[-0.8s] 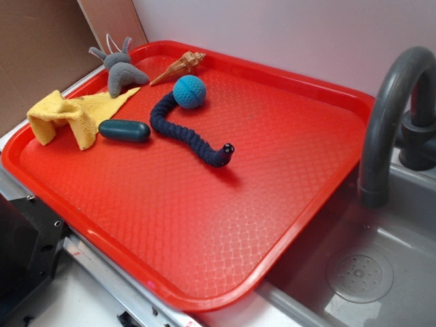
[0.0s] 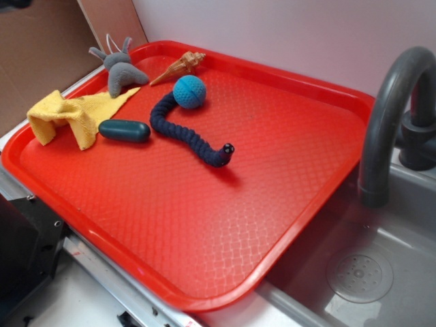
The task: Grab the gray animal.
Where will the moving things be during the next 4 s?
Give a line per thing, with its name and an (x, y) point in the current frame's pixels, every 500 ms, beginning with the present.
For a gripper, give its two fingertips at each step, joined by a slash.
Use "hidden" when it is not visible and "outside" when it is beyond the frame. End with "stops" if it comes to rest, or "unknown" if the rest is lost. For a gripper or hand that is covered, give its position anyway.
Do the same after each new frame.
gray plush animal: (121, 71) (121, 71) (121, 71) (121, 71) (122, 71) (122, 71) (115, 55) (106, 30) (99, 3)
robot's right gripper: outside/(34, 7) (46, 40)/(99, 18) (92, 57)/(137, 38) (96, 72)/(138, 55) (110, 82)/(149, 65) (118, 86)/(150, 72) (118, 87)/(147, 75) (109, 43)/(143, 29) (102, 10)/outside

